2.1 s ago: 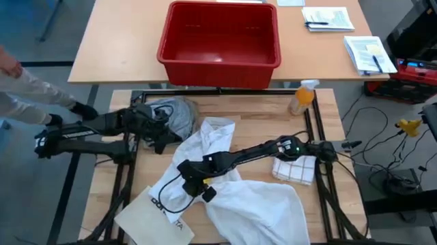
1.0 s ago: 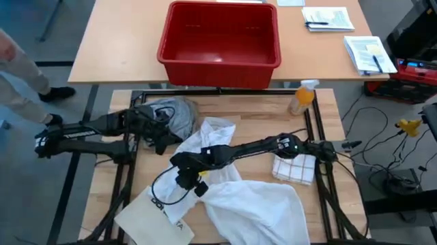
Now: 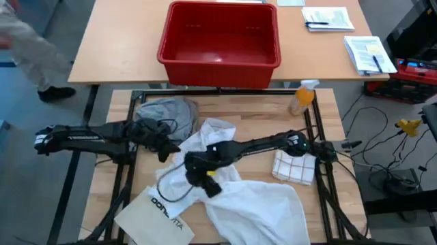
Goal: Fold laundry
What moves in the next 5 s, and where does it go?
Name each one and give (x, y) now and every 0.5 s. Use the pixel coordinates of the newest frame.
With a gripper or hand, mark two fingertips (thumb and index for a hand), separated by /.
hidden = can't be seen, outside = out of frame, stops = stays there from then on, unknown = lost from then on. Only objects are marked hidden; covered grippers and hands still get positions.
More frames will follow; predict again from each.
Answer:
left gripper: (180, 151)/(181, 149) (194, 151)/(195, 149) (206, 150)/(207, 148) (209, 147)/(210, 145) (210, 148)/(211, 146) (210, 152)/(210, 150) (210, 152)/(210, 150) (209, 151)/(210, 149) (208, 148)/(210, 146) (210, 143)/(212, 140) (211, 139)/(214, 134)
right gripper: (193, 185)/(189, 177) (214, 152)/(209, 144) (231, 132)/(225, 123) (237, 128)/(229, 119) (237, 127)/(229, 119) (233, 128)/(225, 120) (229, 128)/(222, 120) (229, 127)/(223, 122) stops
human hand: outside outside outside outside (248, 235)/(265, 216) (246, 235)/(260, 218) (246, 236)/(258, 223) (248, 237)/(258, 226) (252, 240)/(261, 231) stops

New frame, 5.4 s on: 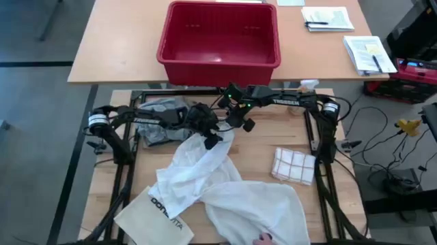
left gripper: (212, 135)/(216, 129) (210, 135)/(214, 128) (208, 134)/(211, 127) (207, 131)/(209, 128) (203, 126)/(206, 123) (203, 125)/(205, 122) (202, 123)/(204, 120) (201, 123)/(204, 119) (202, 139)/(208, 132) (202, 160)/(209, 150) (196, 166)/(205, 155)
right gripper: (228, 123)/(225, 120) (228, 123)/(225, 120) (227, 122)/(225, 120) (228, 122)/(225, 119) (229, 119)/(226, 116) (231, 114)/(228, 111) (231, 112)/(228, 109) (231, 111)/(228, 108) stops
human hand: (254, 242)/(264, 234) (253, 242)/(263, 234) (253, 242)/(263, 233) (254, 241)/(264, 233) (257, 239)/(269, 230) (258, 238)/(271, 223) (258, 237)/(273, 220) (258, 236)/(274, 219) stops

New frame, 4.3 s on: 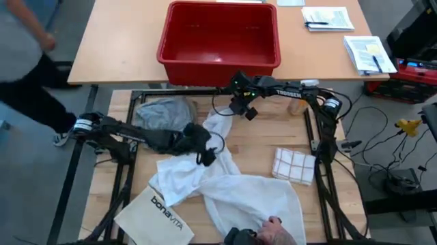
left gripper: (205, 157)/(211, 148) (197, 164)/(206, 153) (194, 167)/(204, 155) (193, 166)/(202, 155) (183, 159)/(190, 148) (178, 154)/(184, 144) (178, 156)/(183, 147) (168, 173)/(176, 167) (156, 187)/(166, 178) (152, 195)/(160, 188) (151, 195)/(160, 188)
right gripper: (231, 109)/(228, 106) (230, 108)/(227, 106) (230, 108)/(227, 105) (230, 108)/(227, 105) (230, 108)/(227, 105) (229, 108)/(226, 103) (226, 119)/(224, 109) (218, 150)/(214, 140) (208, 174)/(202, 162) (189, 203)/(184, 193) (186, 205)/(181, 195)

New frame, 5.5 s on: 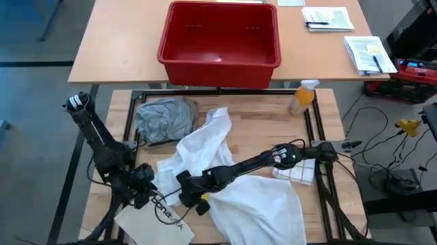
left gripper: (150, 195)/(159, 189) (152, 192)/(160, 184) (153, 189)/(161, 180) (156, 187)/(165, 176) (156, 186)/(163, 177) (155, 186)/(160, 179) (154, 185)/(158, 181) (155, 186)/(158, 182) (153, 186)/(156, 182) (152, 187)/(155, 183) (147, 189)/(150, 185)
right gripper: (184, 206)/(179, 197) (185, 207)/(181, 202) (186, 209)/(183, 206) (186, 209)/(183, 206) (186, 208)/(183, 205) stops

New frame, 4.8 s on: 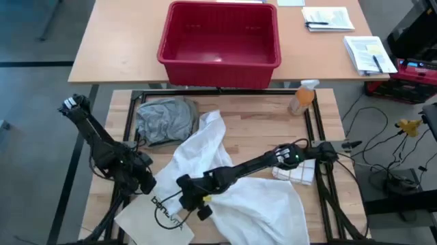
left gripper: (151, 187)/(154, 184) (142, 191)/(145, 187) (145, 192)/(152, 184) (171, 188)/(168, 174) (193, 184)/(191, 171) (234, 180)/(229, 167) (227, 163)/(226, 151) (221, 145)/(222, 134) (214, 127)/(219, 118) (212, 122)/(216, 115) (209, 117)/(212, 112)
right gripper: (185, 206)/(182, 203) (184, 206)/(182, 203) (186, 203)/(182, 195) (194, 212)/(192, 198) (227, 220)/(225, 207) (280, 206)/(281, 197) (281, 201)/(280, 191) (281, 196)/(280, 186) (282, 191)/(279, 181) (278, 201)/(276, 193) (274, 211)/(273, 205)

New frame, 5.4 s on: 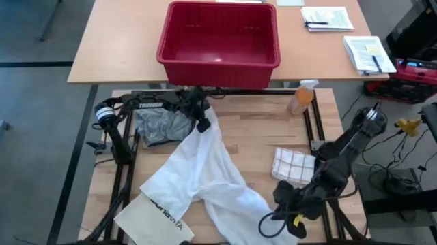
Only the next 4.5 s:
white trousers: (216, 185) (212, 183) (208, 181) stops
left gripper: (207, 113)/(209, 110) (205, 110)/(207, 107) (203, 108)/(205, 105) (200, 104)/(202, 101) (196, 101)/(199, 95) (186, 117)/(191, 111) (180, 153)/(183, 150) (178, 171)/(181, 169) (175, 171)/(177, 169) (174, 171)/(177, 169)
right gripper: (271, 218)/(271, 215) outside outside outside outside (227, 196)/(225, 184) (227, 152)/(226, 143) (223, 143)/(224, 135) (223, 142)/(223, 134) (225, 146)/(224, 137)

